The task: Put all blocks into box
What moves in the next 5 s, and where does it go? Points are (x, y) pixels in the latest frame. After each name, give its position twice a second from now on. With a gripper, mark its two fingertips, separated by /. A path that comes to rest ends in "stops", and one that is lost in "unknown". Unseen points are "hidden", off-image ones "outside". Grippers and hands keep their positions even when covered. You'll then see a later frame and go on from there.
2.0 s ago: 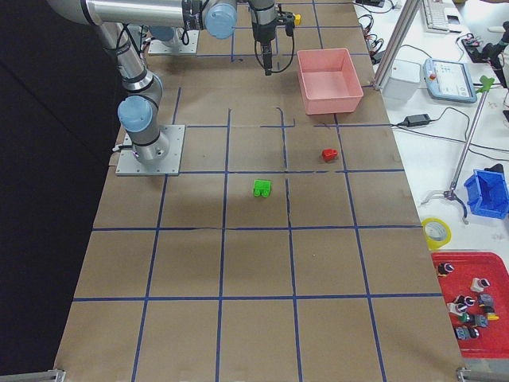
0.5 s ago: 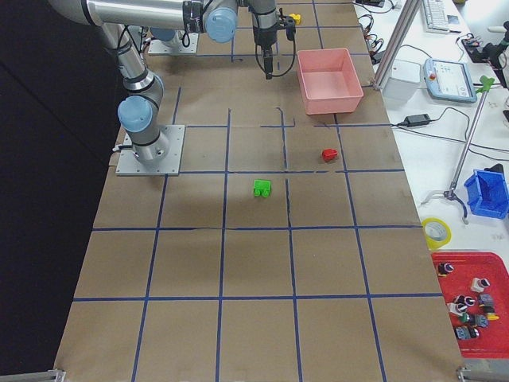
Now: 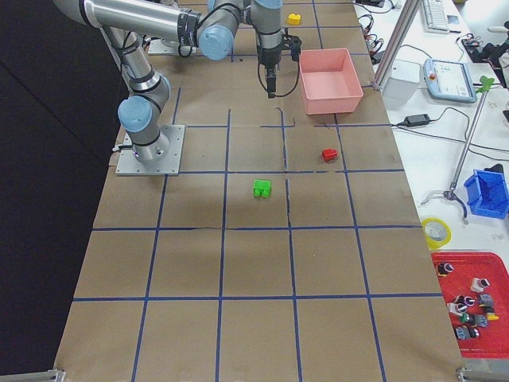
green block: (262, 188) (262, 188) (262, 188) (262, 188) (262, 188) (262, 188) (262, 188) (266, 176) (271, 164) (276, 152) (292, 101)
robot's left gripper: outside outside outside outside outside/(264, 6) (267, 7)/(261, 14) (266, 10)/(260, 16) (264, 12)/(261, 16) (265, 5)/(261, 10) outside outside
robot's right gripper: (271, 88)/(272, 105) (276, 121)/(279, 140) (276, 148)/(277, 167) (268, 166)/(266, 185) (266, 172)/(263, 191) (264, 176)/(260, 195) (262, 179)/(258, 198) (261, 183)/(258, 196) (263, 176)/(260, 189) (279, 138)/(280, 150) (294, 91)/(296, 103)

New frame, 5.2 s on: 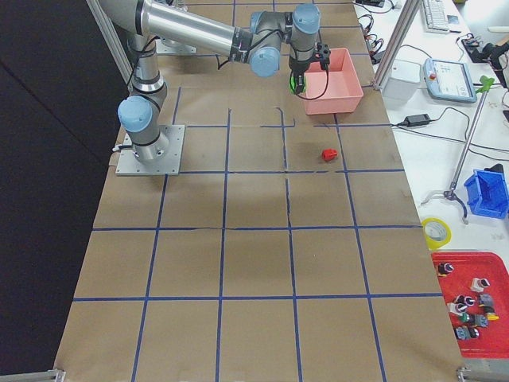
green block: (297, 84) (306, 86) (315, 88) (324, 90) (324, 90) (324, 90) hidden hidden hidden (324, 90) hidden
red block: (329, 154) (329, 154) (329, 154) (329, 154) (329, 154) (329, 154) (329, 154) (329, 154) (329, 154) (329, 154) (327, 142)
robot's left gripper: outside (318, 3)/(322, 8) (330, 14)/(334, 19) (333, 18)/(337, 24) (333, 32)/(337, 38) (333, 55)/(337, 61) (332, 56)/(337, 65) (333, 16)/(340, 25) outside outside outside
robot's right gripper: (296, 80)/(297, 93) (314, 67)/(316, 79) (324, 61)/(328, 73) (329, 58)/(334, 76) (333, 82)/(340, 101) (327, 116)/(334, 132) (327, 135)/(334, 152) (327, 146)/(333, 163) (325, 149)/(330, 165) (327, 154)/(329, 160) (325, 144)/(327, 151)

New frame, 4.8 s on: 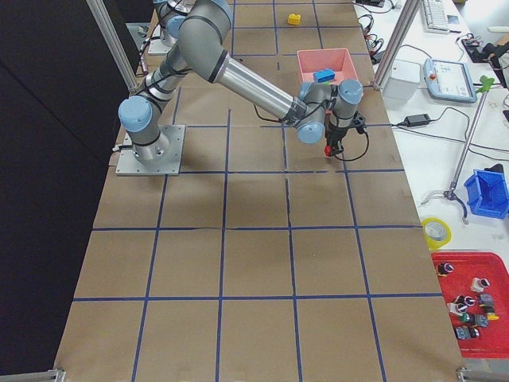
red block: (331, 150) (324, 127) (327, 103) (330, 80) (331, 66) (325, 74) (320, 81) stops
yellow block: (294, 19) (294, 19) (294, 19) (294, 19) (294, 19) hidden hidden hidden hidden hidden (335, 62)
robot's left gripper: outside outside/(297, 5) (299, 11)/(295, 17) (298, 16)/(294, 23) (297, 19)/(293, 25) (299, 17)/(296, 21) outside outside outside/(331, 3) (335, 34)/(341, 40) (333, 59)/(338, 66)
robot's right gripper: (328, 149)/(330, 156) (316, 128)/(319, 135) (312, 95)/(314, 102) (320, 67)/(321, 74) (330, 65)/(331, 72) (332, 63)/(333, 77) (331, 60)/(334, 78) (328, 59)/(334, 76) (298, 44)/(303, 61) (262, 47)/(266, 63) (261, 54)/(265, 69)

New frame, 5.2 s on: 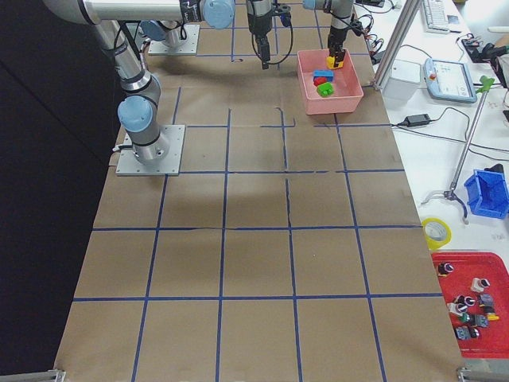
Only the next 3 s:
yellow block: (335, 62) (333, 66) (332, 70) stops
robot's left gripper: (333, 60)/(337, 67) (331, 48)/(339, 58) (327, 3)/(333, 13) outside outside outside outside

